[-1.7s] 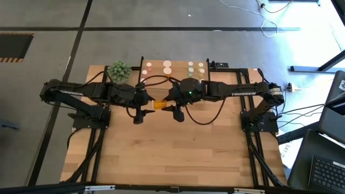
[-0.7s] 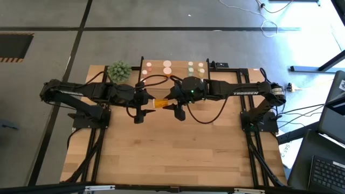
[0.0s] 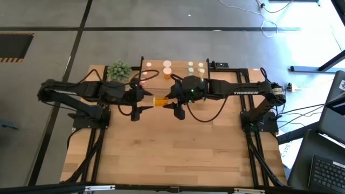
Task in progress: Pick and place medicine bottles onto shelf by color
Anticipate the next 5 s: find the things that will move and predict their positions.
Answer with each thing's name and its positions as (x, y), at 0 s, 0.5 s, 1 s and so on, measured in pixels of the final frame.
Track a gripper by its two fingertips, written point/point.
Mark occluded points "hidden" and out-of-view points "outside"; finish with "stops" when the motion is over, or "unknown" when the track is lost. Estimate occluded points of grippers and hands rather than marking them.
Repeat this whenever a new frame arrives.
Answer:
orange medicine bottle with white cap: (161, 101) (165, 94) (173, 85) (194, 78) (216, 77) (207, 85) (199, 99) (191, 107) (183, 110) (174, 111) (171, 113)
robot's left gripper: (154, 96)/(154, 107) (146, 89)/(147, 101) (146, 89)/(147, 100) (146, 89)/(147, 100) (146, 89)/(147, 100) (146, 85)/(147, 97) (145, 85)/(147, 97) (146, 85)/(147, 96) (148, 89)/(149, 100) (152, 88)/(153, 99) (154, 95)/(155, 106)
robot's right gripper: (163, 106)/(164, 99) (167, 100)/(168, 92) (172, 93)/(173, 85) (193, 85)/(195, 76) (216, 83)/(220, 74) (209, 89)/(214, 82) (197, 106)/(197, 99) (192, 113)/(190, 106) (184, 116)/(183, 109) (174, 119)/(172, 112) (173, 118)/(171, 111)

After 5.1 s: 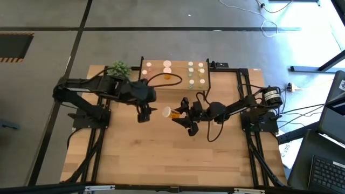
robot's left gripper: (156, 97)/(157, 108) (162, 104)/(161, 115) (162, 106)/(161, 117) (167, 106)/(166, 117) (165, 106)/(164, 117) (165, 103)/(165, 114) (166, 102)/(166, 113) (167, 101)/(167, 112) (166, 103)/(167, 114) (167, 103)/(168, 113) (167, 103)/(168, 111)

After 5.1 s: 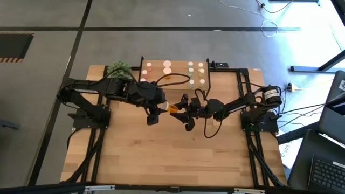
orange medicine bottle with white cap: (170, 107) (170, 107) (167, 107) (160, 103) (156, 97) (158, 88) (165, 85) (167, 85) stops
robot's left gripper: (167, 103)/(167, 111) (167, 103)/(167, 111) (164, 102)/(165, 110) (158, 99)/(158, 107) (151, 93)/(152, 100) (153, 84)/(154, 91) (163, 83)/(163, 89) (165, 80)/(164, 87) (164, 78)/(164, 85) stops
robot's right gripper: (170, 113)/(169, 106) (170, 112)/(169, 104) (170, 113)/(169, 104) (169, 115)/(168, 106) (177, 114)/(177, 105) (188, 111)/(188, 101) stops

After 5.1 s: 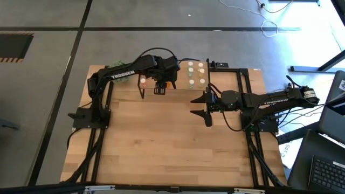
robot's left gripper: (166, 77)/(165, 83) (167, 77)/(166, 84) (167, 77)/(167, 84) (167, 77)/(166, 84) (166, 77)/(166, 84) (167, 77)/(166, 84) (167, 76)/(166, 84) (167, 76)/(166, 84) (168, 74)/(167, 82) (164, 76)/(164, 85) (157, 84)/(157, 89)
robot's right gripper: (190, 111)/(191, 102) (190, 111)/(191, 102) (191, 99)/(195, 91) stops

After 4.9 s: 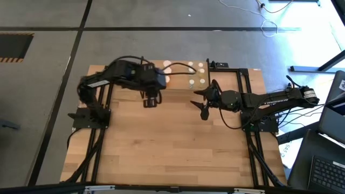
robot's left gripper: (159, 84)/(160, 90) (144, 84)/(144, 85) (128, 88)/(128, 88) (121, 91)/(121, 91) (117, 92)/(117, 92) (116, 95)/(116, 95) (117, 95)/(117, 95) (122, 98)/(122, 98) (127, 100)/(127, 100) (131, 104)/(131, 104) (137, 110)/(137, 110)
robot's right gripper: (190, 101)/(194, 92) (190, 101)/(194, 92) (190, 101)/(193, 92) (190, 101)/(193, 92) (190, 99)/(193, 91) (217, 104)/(216, 93) (231, 102)/(230, 91) (240, 100)/(238, 90) (237, 103)/(235, 94) (227, 110)/(225, 100) (222, 115)/(220, 105)

